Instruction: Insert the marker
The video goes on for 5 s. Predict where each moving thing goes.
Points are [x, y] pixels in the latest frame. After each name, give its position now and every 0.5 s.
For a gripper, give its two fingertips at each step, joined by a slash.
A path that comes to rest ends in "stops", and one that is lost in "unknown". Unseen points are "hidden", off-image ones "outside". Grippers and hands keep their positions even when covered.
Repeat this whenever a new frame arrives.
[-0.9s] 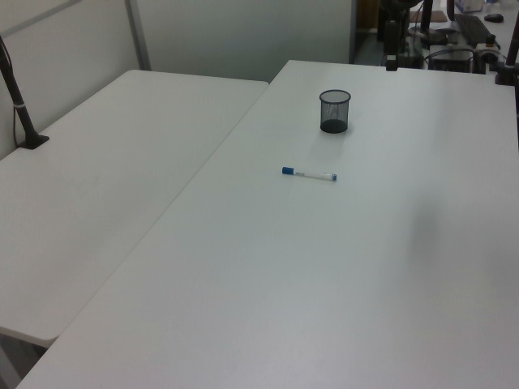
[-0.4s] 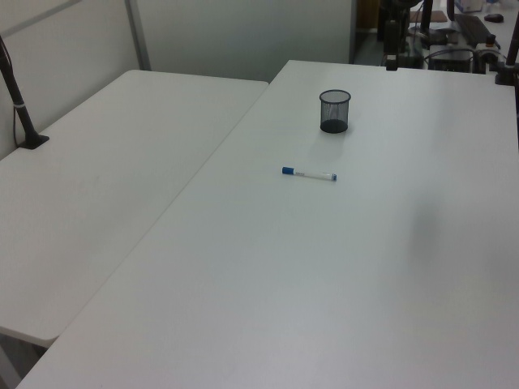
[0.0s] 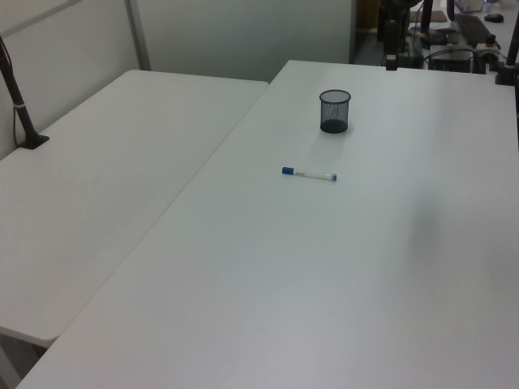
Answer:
white marker with blue cap: [309, 174] [309, 174] [309, 174] [309, 174] [309, 174] [305, 152] [313, 96] [324, 67] [326, 73] [328, 92] [331, 105]
gripper: [399, 53]/[391, 70] [369, 59]/[360, 76] [323, 109]/[313, 127] [297, 150]/[286, 166] [295, 167]/[289, 177] [290, 162]/[288, 165] [303, 80]/[299, 82] [317, 49]/[313, 51] [316, 63]/[313, 65] [317, 75]/[313, 78] [319, 74]/[305, 86]

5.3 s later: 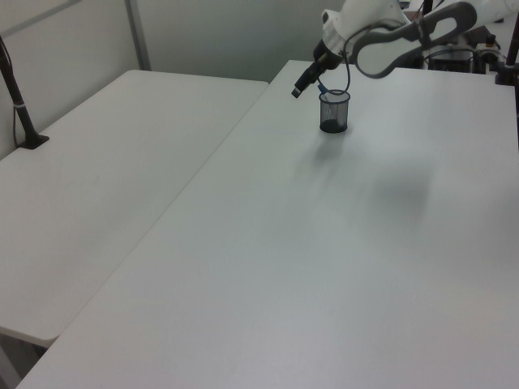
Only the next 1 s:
gripper: [310, 82]/[295, 95] [322, 85]/[311, 102] [375, 60]/[366, 79]

